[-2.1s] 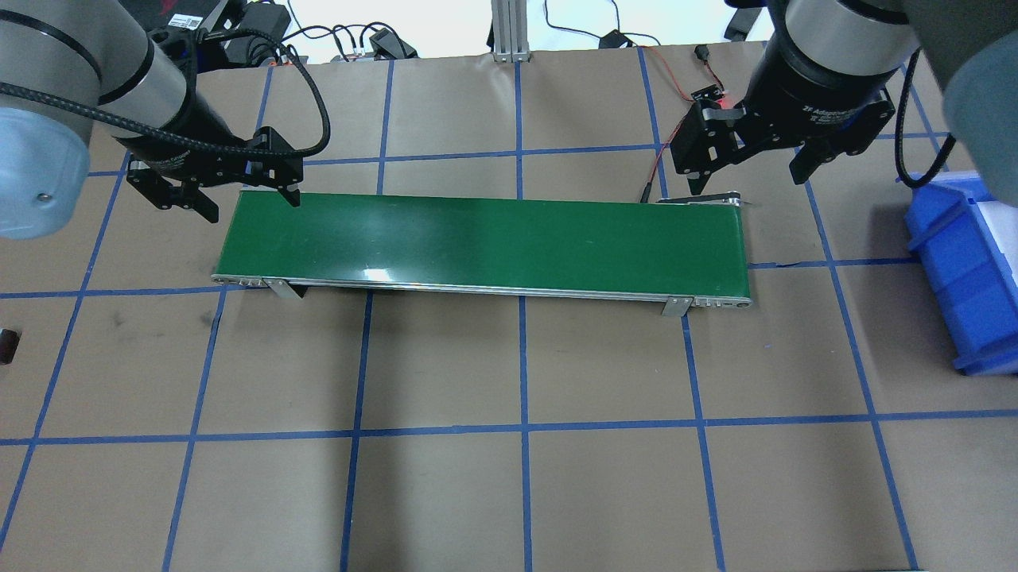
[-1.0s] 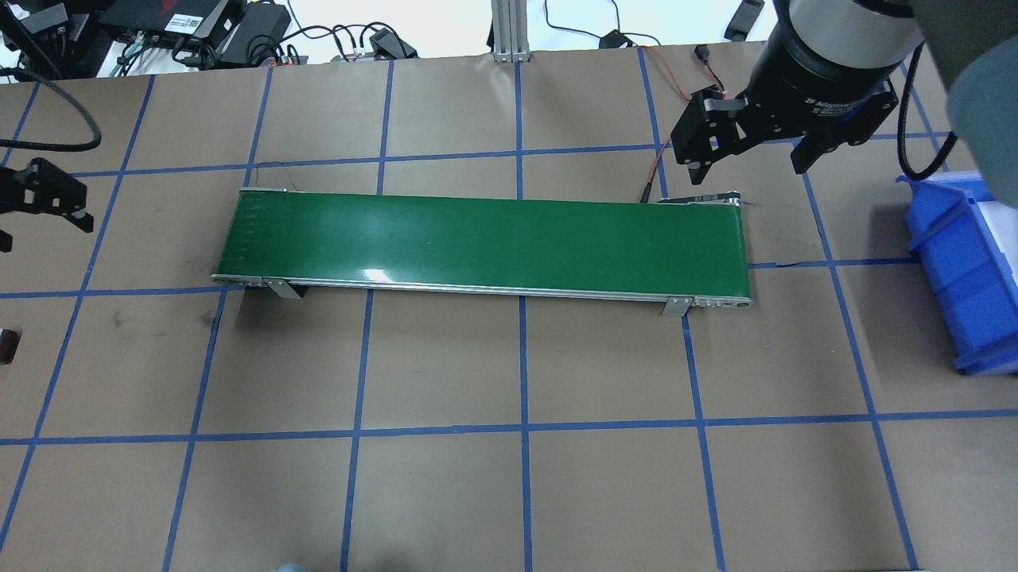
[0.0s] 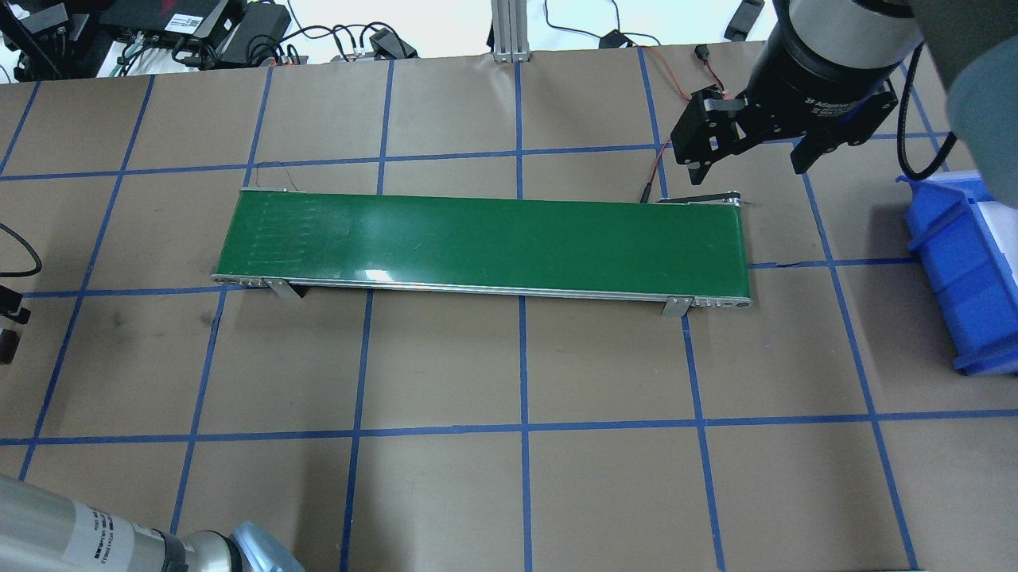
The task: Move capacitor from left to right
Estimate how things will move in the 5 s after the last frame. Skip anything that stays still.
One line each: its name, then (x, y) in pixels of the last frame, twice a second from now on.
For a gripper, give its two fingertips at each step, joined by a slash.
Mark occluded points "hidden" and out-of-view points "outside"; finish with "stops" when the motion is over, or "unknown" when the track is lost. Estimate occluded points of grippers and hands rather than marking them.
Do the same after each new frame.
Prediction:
dark cylindrical capacitor: (6, 346) (6, 346) (6, 346) (6, 346) hidden (21, 263) (142, 210) (190, 199) (226, 212) (238, 219) (252, 224)
robot's left gripper: outside/(22, 320) outside/(30, 337) outside/(27, 348) outside/(15, 358) outside (3, 267)/(27, 269) (131, 212)/(154, 216) (183, 200)/(204, 203) (219, 214)/(238, 216) (232, 228)/(250, 229) (239, 227)/(259, 228)
robot's right gripper: (698, 175)/(792, 165) (698, 175)/(791, 165) (698, 175)/(791, 165) (698, 175)/(791, 165) (698, 175)/(791, 165) (698, 175)/(791, 165) (698, 175)/(791, 165) (698, 175)/(791, 165) (694, 182)/(785, 172) (683, 202)/(765, 192) (668, 202)/(741, 193)

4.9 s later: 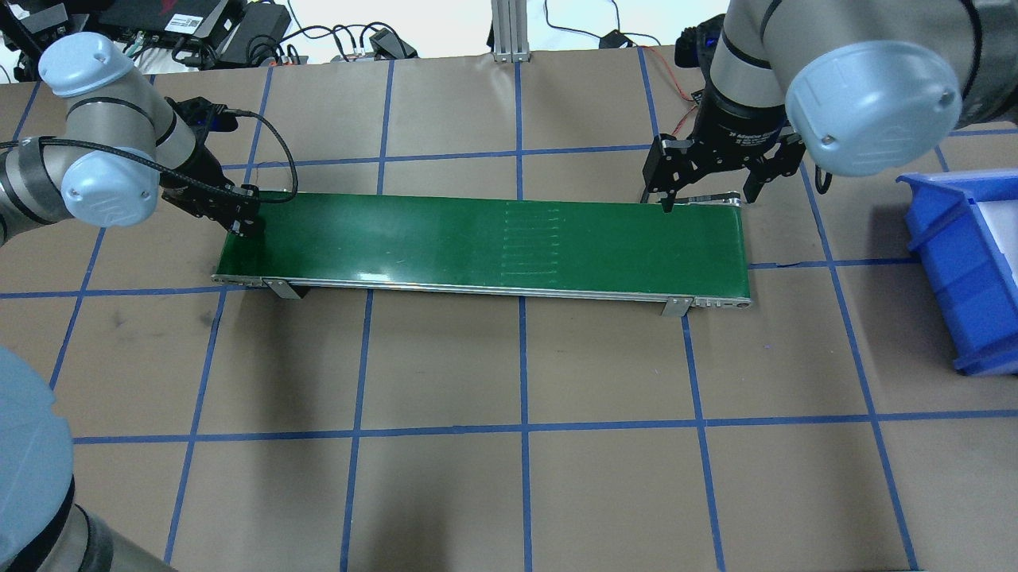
dark cylindrical capacitor: (247, 224) (279, 222) (310, 221) (331, 223) (359, 224) (386, 225) (411, 226) (436, 227) (458, 228) (480, 229) (516, 229)
robot's left gripper: (238, 229)/(257, 229) (223, 209)/(279, 209) (191, 201)/(256, 202) (181, 205)/(250, 203) (161, 208)/(235, 208) (184, 209)/(256, 206) (213, 211)/(284, 204) stops
robot's right gripper: (669, 204)/(744, 195) (674, 208)/(742, 204) (675, 227)/(737, 230) (655, 224)/(713, 231) (648, 230)/(704, 232) (651, 237)/(706, 237) (650, 240)/(705, 240) (649, 241)/(704, 241) (645, 242)/(699, 242) stops

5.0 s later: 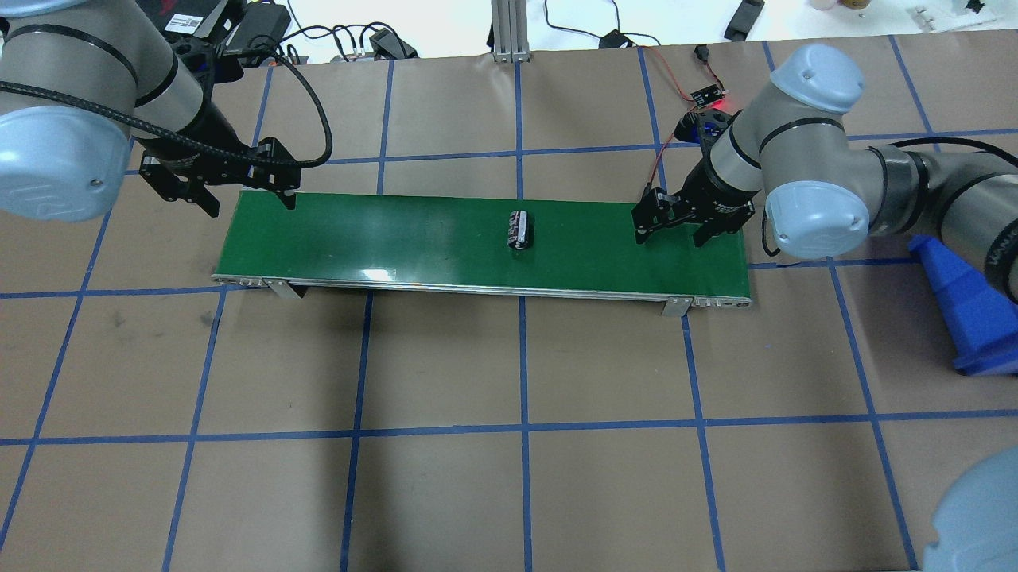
dark cylindrical capacitor: (519, 229) (548, 230) (575, 230) (603, 233) (630, 235) (663, 229) (710, 208) (768, 190) hidden hidden (1016, 261)
robot's right gripper: (642, 237)/(695, 239) (640, 232)/(694, 240) (636, 229)/(689, 241) (623, 229)/(675, 242) (621, 231)/(670, 243) (647, 236)/(686, 239) (688, 221)/(710, 219) (785, 178)/(808, 175) (983, 202)/(1006, 195) outside outside

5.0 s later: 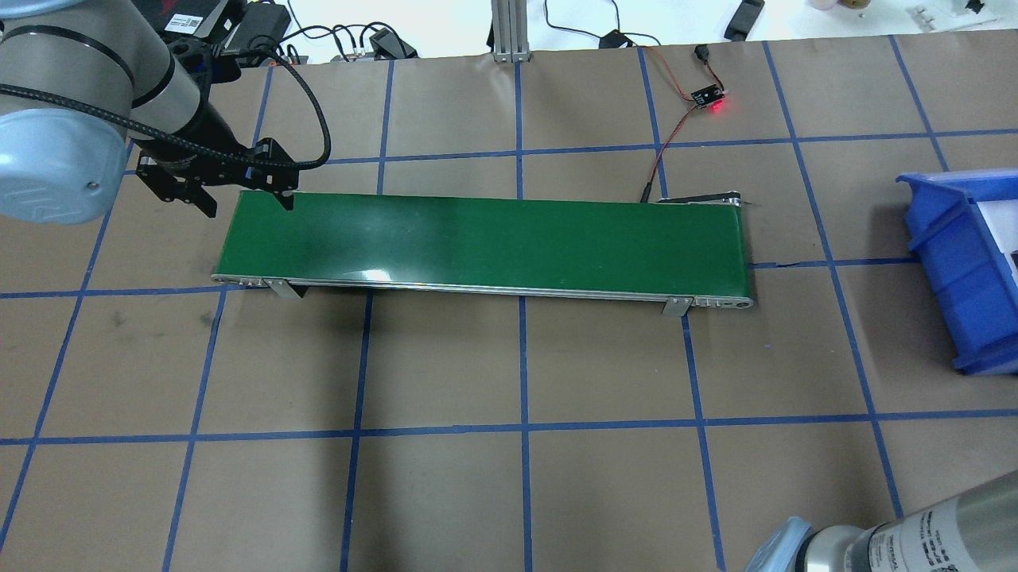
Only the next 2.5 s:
robot's right gripper: outside (1010, 215)/outside (855, 203)/(934, 196) (694, 222)/(780, 218) (659, 234)/(745, 229) (658, 218)/(744, 212)

